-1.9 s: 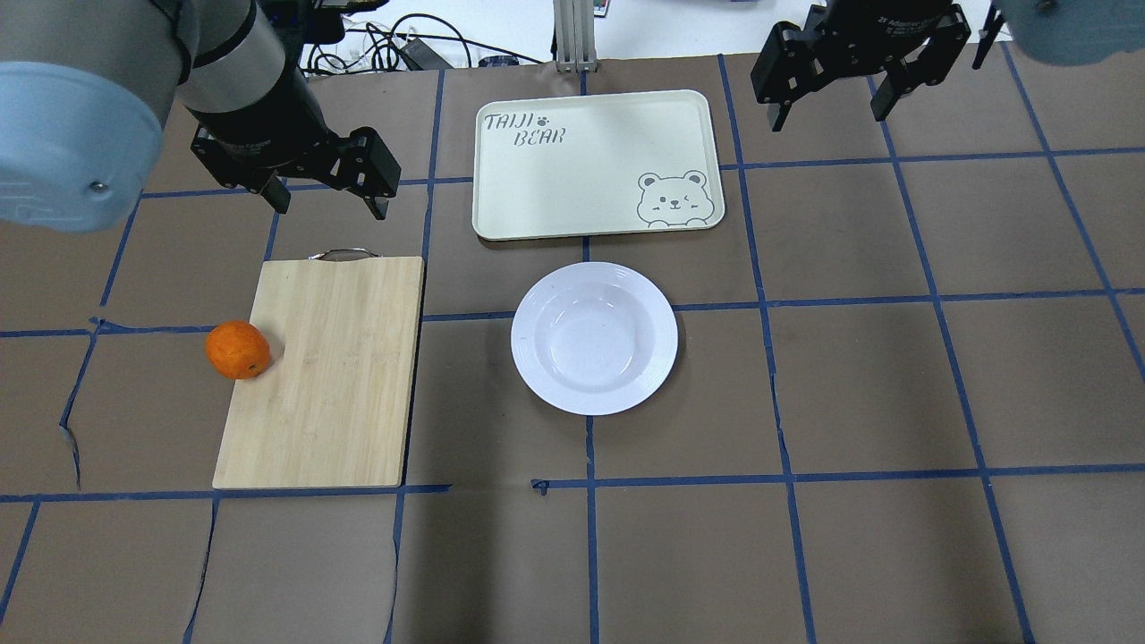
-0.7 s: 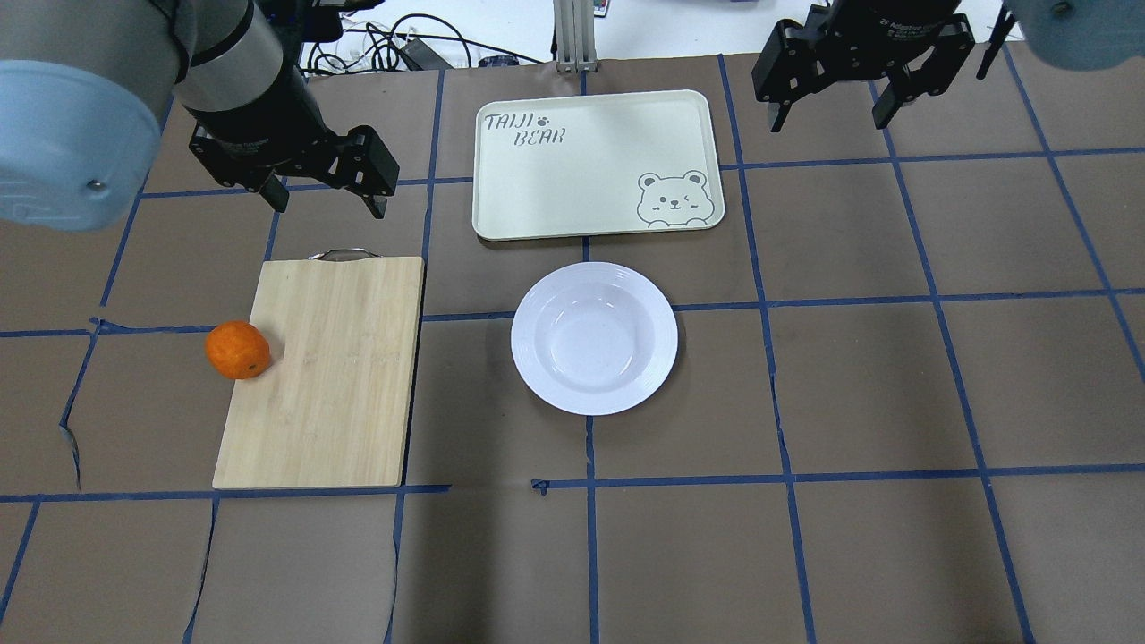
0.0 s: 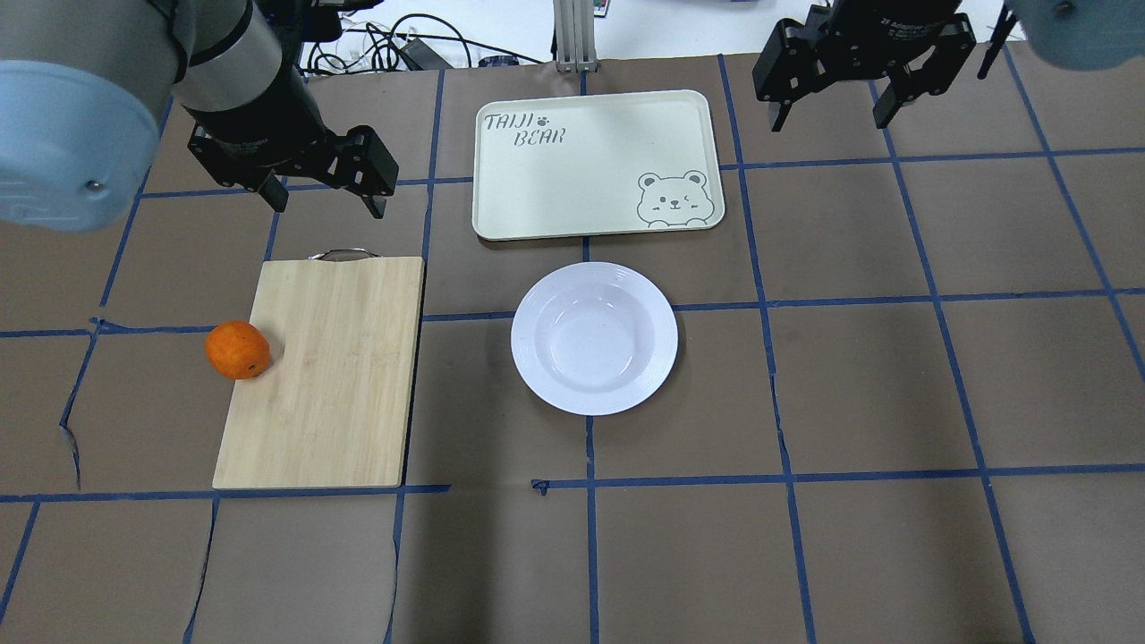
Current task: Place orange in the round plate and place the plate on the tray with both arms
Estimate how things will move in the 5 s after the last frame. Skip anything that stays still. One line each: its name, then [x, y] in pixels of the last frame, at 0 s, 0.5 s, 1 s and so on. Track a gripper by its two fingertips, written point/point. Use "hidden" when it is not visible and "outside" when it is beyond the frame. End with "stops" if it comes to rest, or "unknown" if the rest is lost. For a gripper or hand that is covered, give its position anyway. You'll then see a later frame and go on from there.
orange: [238, 351] [238, 351] [238, 351] [238, 351] [238, 351] [238, 351] [238, 351] [239, 351] [248, 328] [310, 303] [439, 308]
robot's left gripper: [288, 205]/[377, 209] [287, 203]/[376, 208] [255, 213]/[341, 212] [217, 258]/[294, 260] [181, 307]/[255, 295] [188, 338]/[259, 321] [195, 342]/[264, 327] [206, 346]/[261, 333] [209, 334]/[253, 325] [265, 269]/[309, 262] [404, 262]/[448, 260]

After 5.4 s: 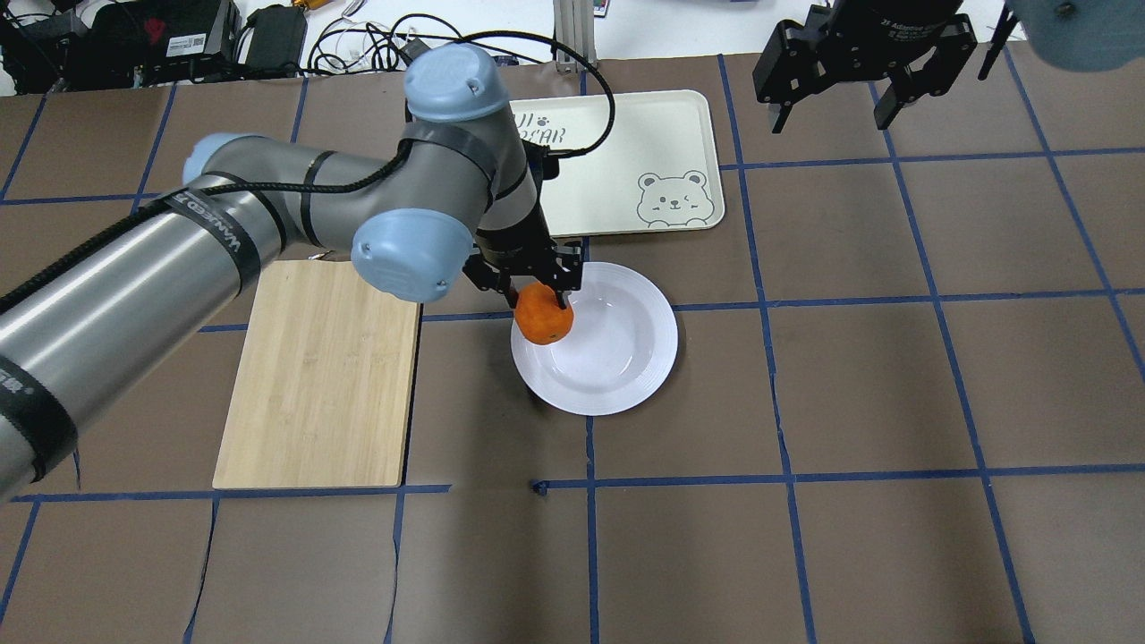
orange: [544, 313] [575, 332] [616, 332] [626, 328] stops
robot's left gripper: [511, 298]/[556, 298] [561, 330]/[603, 326] [539, 287]/[606, 278] [411, 225]/[486, 221] [278, 201]/[363, 205] [260, 199]/[348, 204] stops
robot's right gripper: [777, 125]/[874, 123] [777, 125]/[874, 123] [776, 122]/[872, 121] [747, 150]/[831, 161] [703, 237]/[770, 249] [674, 325]/[732, 337] [650, 358]/[705, 372] [625, 360]/[678, 376] [610, 360]/[663, 376] stops

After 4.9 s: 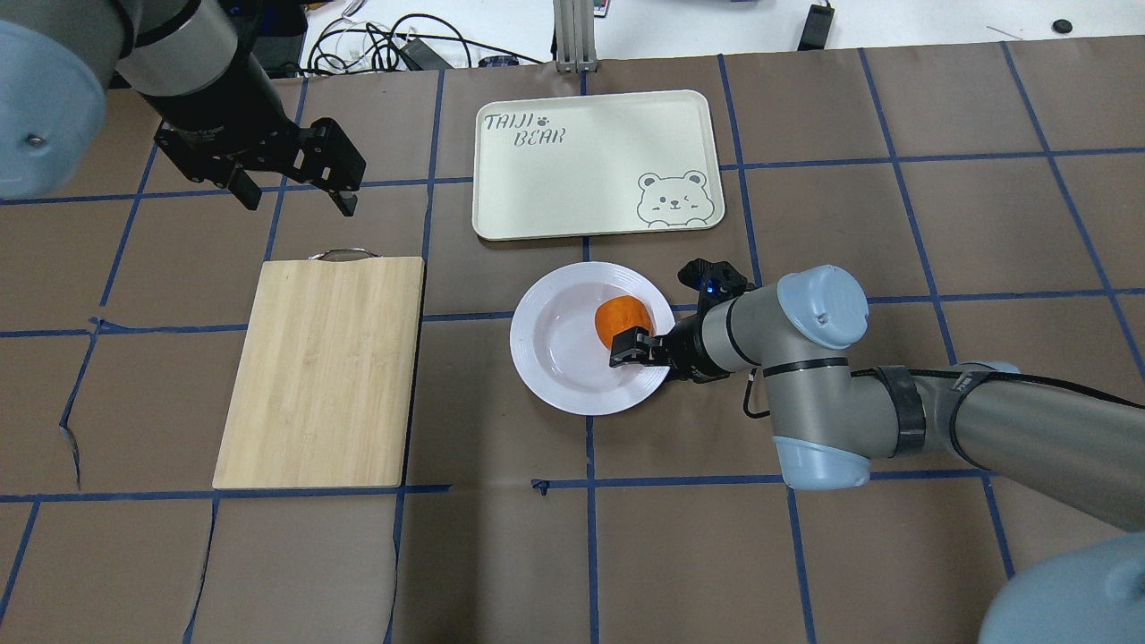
orange: [623, 324] [612, 322] [609, 331] [589, 338] [570, 341] [565, 319] [562, 261] [562, 176] [562, 139] [566, 148] [600, 147]
white round plate: [592, 338] [583, 337] [589, 341] [592, 330] [594, 318] [594, 301] [594, 246] [594, 162] [594, 128] [593, 138] [599, 143]
robot's right gripper: [614, 358]/[660, 373] [625, 361]/[646, 368] [637, 361]/[644, 363] [638, 342]/[642, 343] [638, 325]/[641, 326] [635, 307]/[638, 309] [637, 255]/[640, 257] [637, 160]/[639, 162] [634, 132]/[636, 134] [636, 139]/[641, 144] [668, 114]/[699, 135]

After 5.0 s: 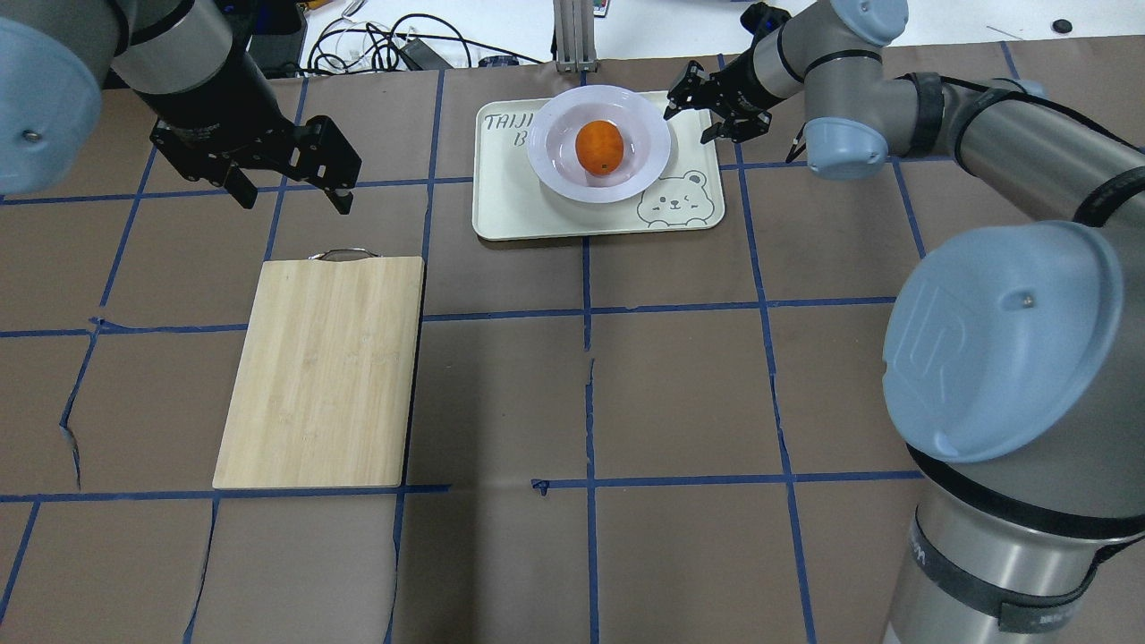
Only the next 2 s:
orange: [599, 147] [625, 145] stops
robot's right gripper: [667, 114]/[698, 136] [717, 84]/[775, 107] [736, 93]/[814, 103] [755, 108]/[853, 108] [774, 136]/[876, 128]

